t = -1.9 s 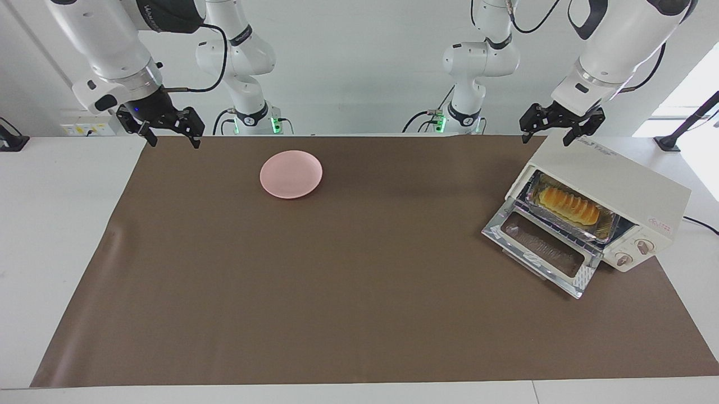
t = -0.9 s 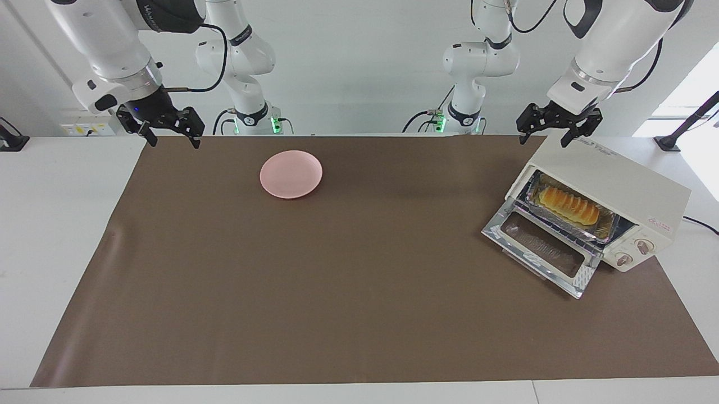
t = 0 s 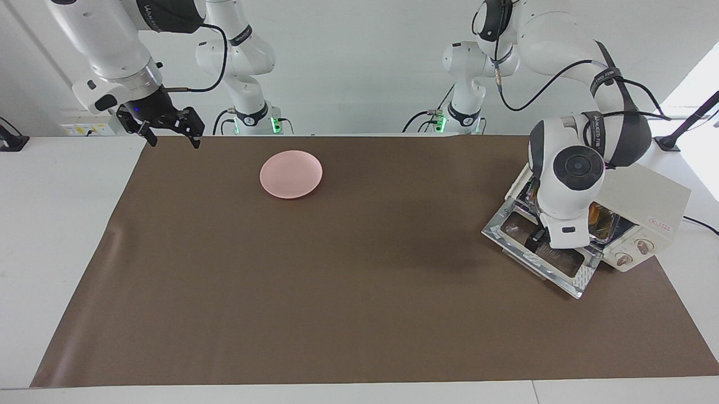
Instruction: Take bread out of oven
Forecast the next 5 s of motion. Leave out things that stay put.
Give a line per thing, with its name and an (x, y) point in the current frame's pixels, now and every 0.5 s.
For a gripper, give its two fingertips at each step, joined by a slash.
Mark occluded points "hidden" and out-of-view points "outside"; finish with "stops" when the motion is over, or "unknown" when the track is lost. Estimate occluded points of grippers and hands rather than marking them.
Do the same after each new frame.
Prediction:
aluminium foil tray: (570, 208) (570, 208) (570, 208) (566, 221) (540, 239) (441, 235) (370, 228) (363, 227) stops
golden ridged bread: (568, 205) (568, 205) (568, 205) (564, 220) (540, 241) (441, 240) (372, 233) (366, 232) stops
robot's left gripper: (536, 245)/(559, 220) (547, 237)/(564, 210) (545, 240)/(559, 216) (543, 241)/(547, 236) (494, 262)/(494, 262) (398, 244)/(399, 244) (344, 220)/(344, 220) (332, 219)/(346, 219) (407, 211)/(442, 205) (502, 151)/(539, 145) (505, 139)/(541, 138)

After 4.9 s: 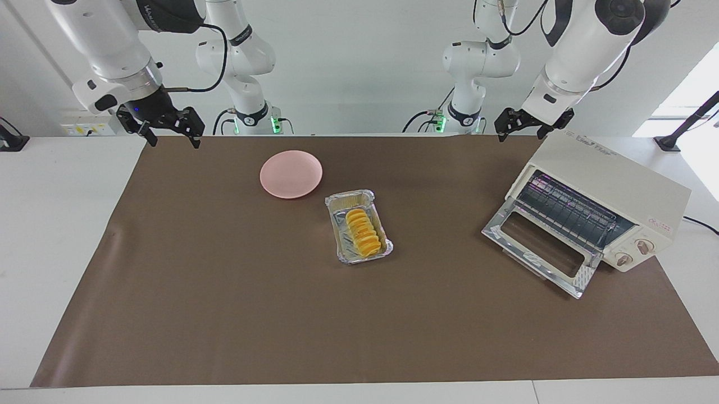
aluminium foil tray: (358, 227) (358, 227) (358, 227) (358, 227) (358, 227) (358, 227) (352, 231) (322, 238) (283, 243) (270, 244) (270, 245)
golden ridged bread: (363, 231) (363, 231) (363, 231) (363, 231) (363, 231) (363, 231) (355, 236) (325, 244) (288, 250) (278, 251) (277, 251)
robot's left gripper: (503, 139)/(539, 136) (512, 145)/(548, 144) (514, 147)/(550, 146) (514, 147)/(551, 146) stops
robot's right gripper: (156, 143)/(196, 145) (147, 142)/(186, 145) (175, 165)/(215, 162) (263, 214)/(298, 206) (310, 227)/(340, 221) (325, 230)/(345, 227) (336, 228)/(336, 228) (280, 239)/(281, 239) (251, 242)/(251, 242) (245, 242)/(249, 242) (225, 239)/(256, 234)

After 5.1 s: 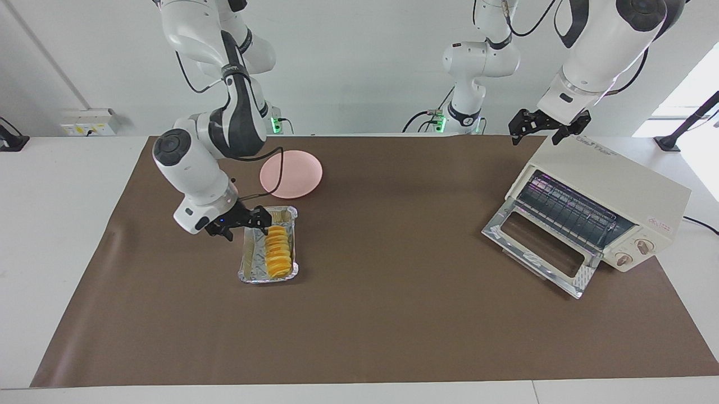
golden ridged bread: (277, 251) (277, 251) (279, 251) (275, 241) (268, 197) (274, 170) (282, 166) (287, 172) stops
robot's right gripper: (231, 238)/(263, 233) (256, 242)/(285, 238) (272, 242)/(287, 239) (272, 238)/(276, 237) (264, 188)/(267, 188) (274, 149)/(277, 149) (285, 157)/(287, 157) (290, 166)/(292, 166) (281, 166)/(303, 164) (229, 158)/(263, 153) (171, 146)/(209, 144)

